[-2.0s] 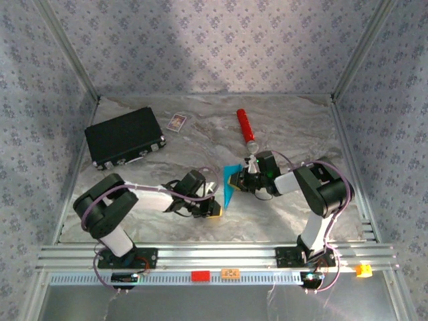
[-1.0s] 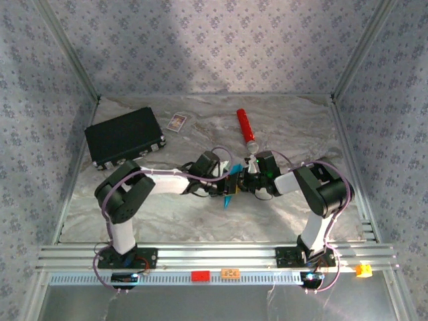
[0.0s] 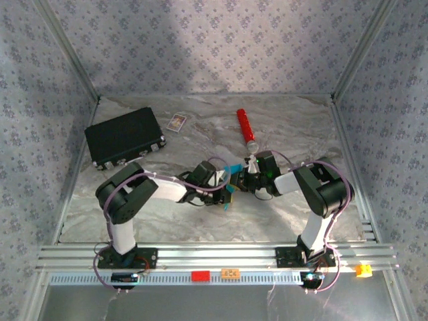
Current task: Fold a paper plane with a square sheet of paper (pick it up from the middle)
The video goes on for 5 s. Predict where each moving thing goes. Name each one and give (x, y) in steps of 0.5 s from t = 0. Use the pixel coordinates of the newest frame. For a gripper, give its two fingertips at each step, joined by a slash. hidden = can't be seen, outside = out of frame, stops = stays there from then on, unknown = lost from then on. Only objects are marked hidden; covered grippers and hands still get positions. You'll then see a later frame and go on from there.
robot's left gripper: (232, 202)/(232, 201) (225, 212)/(225, 212) (222, 201)/(222, 201) (231, 192)/(232, 192) (229, 194)/(229, 194) (226, 200)/(226, 200) stops
robot's right gripper: (228, 182)/(229, 183) (228, 182)/(230, 183) (228, 182)/(229, 183) (228, 181)/(229, 183) (228, 181)/(230, 183) (232, 178)/(234, 178) (226, 189)/(227, 189) (230, 186)/(231, 187) (235, 181)/(237, 181) (241, 175)/(242, 176) (247, 168)/(248, 169)

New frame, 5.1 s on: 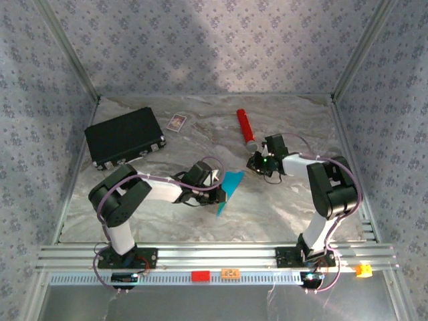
robot's left gripper: (226, 200)/(226, 200) (226, 200)/(226, 200) (226, 200)/(226, 200) (226, 201)/(226, 201) (225, 200)/(225, 200) (226, 200)/(226, 200) (234, 193)/(234, 193) (229, 199)/(229, 198) (219, 211)/(220, 211) (215, 214)/(216, 214) (230, 192)/(231, 192)
robot's right gripper: (248, 166)/(249, 167) (233, 174)/(235, 174) (241, 172)/(243, 173) (242, 164)/(244, 165) (232, 176)/(233, 177) (236, 181)/(236, 182) stops

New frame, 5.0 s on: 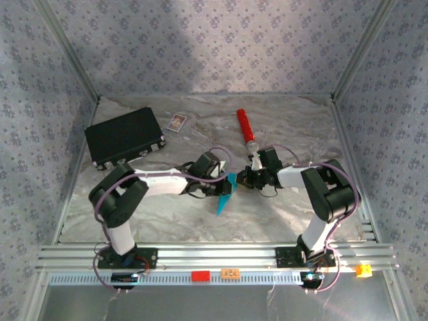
robot's left gripper: (230, 192)/(231, 192) (236, 188)/(237, 188) (235, 192)/(236, 192) (229, 202)/(231, 202) (217, 203)/(219, 203) (213, 195)/(216, 194) (214, 198)/(218, 197) (217, 197)/(220, 196) stops
robot's right gripper: (236, 181)/(237, 181) (236, 181)/(237, 181) (236, 181)/(237, 181) (236, 181)/(237, 181) (236, 181)/(237, 181) (239, 176)/(241, 177) (239, 188)/(242, 190) (236, 191)/(238, 193) (234, 195)/(236, 196) stops

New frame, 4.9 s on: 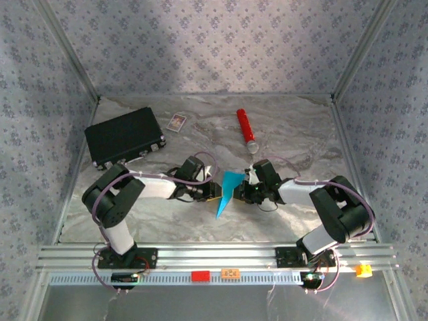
blue paper plane: (229, 189) (229, 189) (227, 188) (219, 186) (210, 183) (209, 184) stops
robot's left gripper: (219, 197)/(222, 195) (221, 197)/(224, 196) (225, 199)/(226, 198) (220, 193)/(220, 193) (207, 191)/(207, 191) (208, 193)/(208, 193) (207, 193)/(209, 193) (207, 194)/(209, 194) (206, 196)/(209, 196) (206, 196)/(210, 196) (208, 194)/(215, 195)
robot's right gripper: (233, 196)/(235, 197) (232, 197)/(234, 198) (232, 196)/(234, 197) (237, 191)/(239, 192) stops

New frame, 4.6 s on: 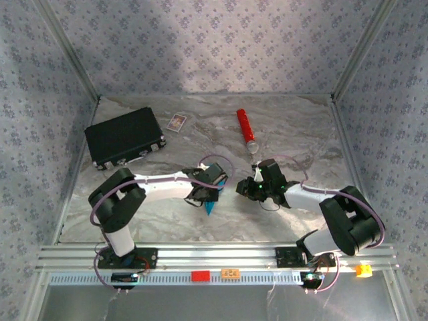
robot's left gripper: (207, 195)/(211, 195) (208, 194)/(215, 195) (209, 193)/(217, 193) (208, 195)/(216, 194) (207, 195)/(215, 195) (207, 190)/(217, 190) (197, 180)/(210, 180) (137, 169)/(162, 162) (106, 164)/(131, 157) (113, 158)/(136, 153) (116, 155)/(139, 151)
robot's right gripper: (236, 189)/(239, 191) (237, 187)/(240, 188) (240, 185)/(243, 187) (241, 186)/(244, 187) (241, 184)/(245, 186) (245, 182)/(251, 185) (254, 177)/(262, 181) (288, 153)/(306, 159) (293, 157)/(310, 160) (283, 157)/(306, 157) (286, 152)/(309, 153)

